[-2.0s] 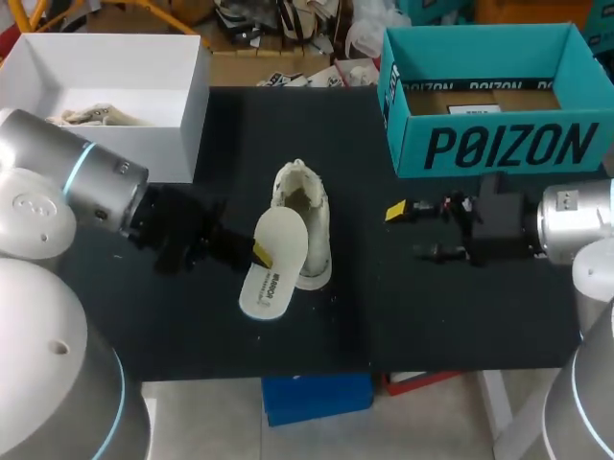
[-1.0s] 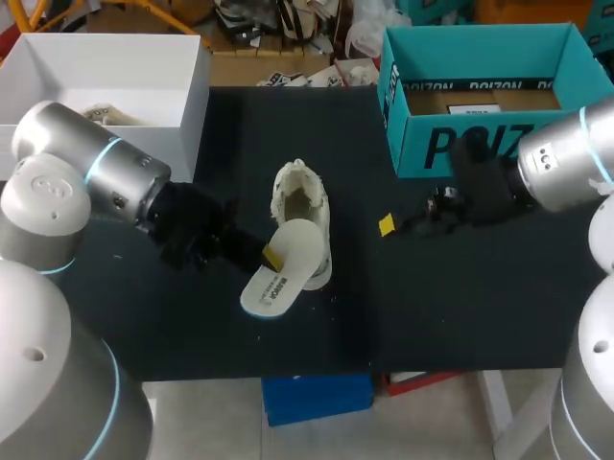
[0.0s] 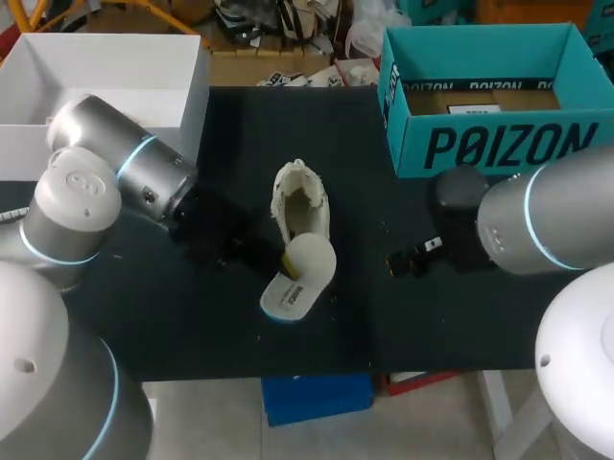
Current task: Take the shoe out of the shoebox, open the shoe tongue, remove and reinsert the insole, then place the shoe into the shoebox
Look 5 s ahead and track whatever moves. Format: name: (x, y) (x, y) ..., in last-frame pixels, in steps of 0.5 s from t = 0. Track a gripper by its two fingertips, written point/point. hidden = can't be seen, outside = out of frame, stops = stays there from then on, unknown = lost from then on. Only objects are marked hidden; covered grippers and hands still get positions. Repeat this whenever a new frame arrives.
white insole with blue edge: (300, 276) (299, 269) (301, 259) (304, 246) (305, 237) (304, 236) (305, 235) (306, 233) (306, 231) stops
robot's left gripper: (295, 277)/(294, 279) (294, 267)/(293, 268) (295, 263)/(294, 264) (301, 247)/(300, 248) (300, 236)/(299, 237) (309, 227)/(298, 235) (309, 242)/(297, 249) (305, 249)/(303, 250) (304, 241)/(302, 242) (303, 234)/(302, 235) (315, 229)/(293, 242)

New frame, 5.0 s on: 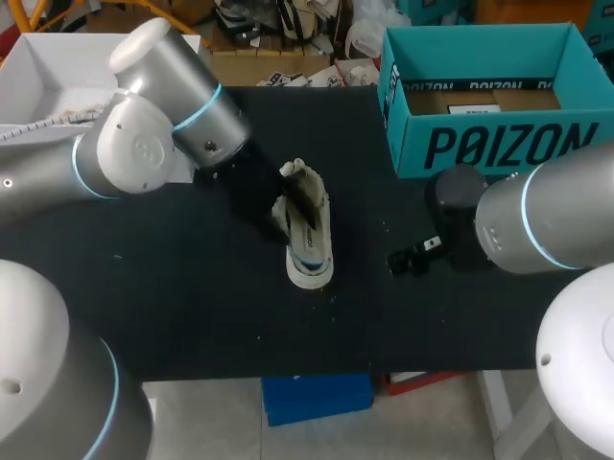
robot's left gripper: (315, 229)/(293, 242) (301, 241)/(285, 248) (296, 254)/(296, 254) (304, 257)/(304, 257) (305, 256)/(305, 256) (309, 265)/(309, 265) (320, 232)/(320, 232) (287, 186)/(287, 186) (288, 165)/(288, 165) (303, 191)/(303, 191) (289, 185)/(289, 185)

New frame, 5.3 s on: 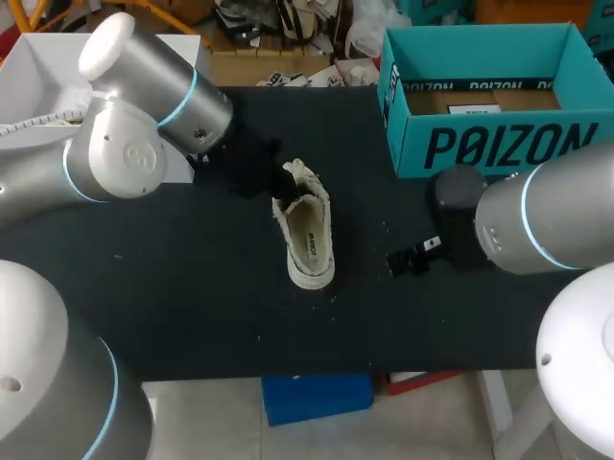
black and white canvas sneaker: (304, 224) (304, 224) (304, 224) (304, 224) (304, 224) (304, 224) (299, 194) (280, 135) (259, 81) (252, 70) (218, 60)
white insole with blue edge: (306, 231) (306, 231) (306, 231) (306, 231) (306, 231) (306, 231) (300, 201) (283, 143) (262, 88) (254, 75) (237, 66)
robot's left gripper: (299, 196)/(299, 196) (293, 199)/(293, 199) (266, 196)/(255, 200) (281, 212)/(270, 214) (286, 227)/(276, 228) (287, 233)/(282, 234) (285, 204)/(284, 204) (264, 137)/(263, 137) (238, 81)/(236, 82) (236, 74)/(234, 75) (198, 64)/(197, 65)

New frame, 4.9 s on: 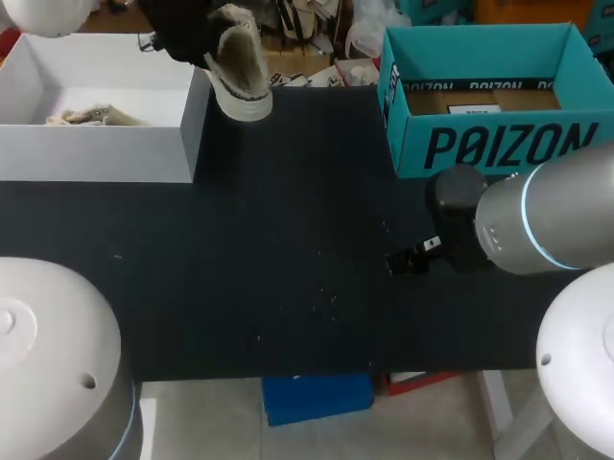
black and white canvas sneaker: (233, 60) (156, 57) (95, 57) (99, 68) (103, 79) (107, 97) stops
robot's left gripper: (213, 64)/(211, 65) (144, 68)/(143, 69) (90, 59)/(90, 60) (107, 67)/(107, 69) (113, 84)/(113, 85) (117, 97)/(117, 98) (117, 87)/(115, 103) (119, 67)/(114, 88) (118, 75)/(114, 88) (110, 81)/(107, 95) (115, 90)/(112, 103)

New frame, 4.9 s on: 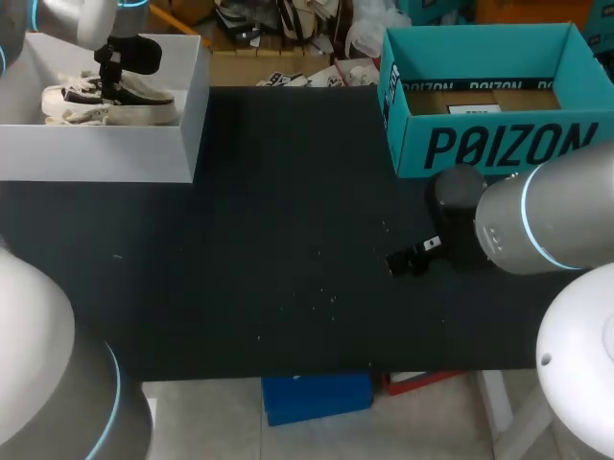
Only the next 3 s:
black and white canvas sneaker: (109, 102) (111, 98) (111, 87) (110, 76) (110, 78) (113, 89) (117, 96)
robot's left gripper: (113, 88)/(110, 102) (116, 98)/(116, 99) (120, 82)/(120, 83) (115, 77)/(115, 77) (113, 75)/(113, 76) (116, 83)/(115, 84) (120, 77)/(116, 94)

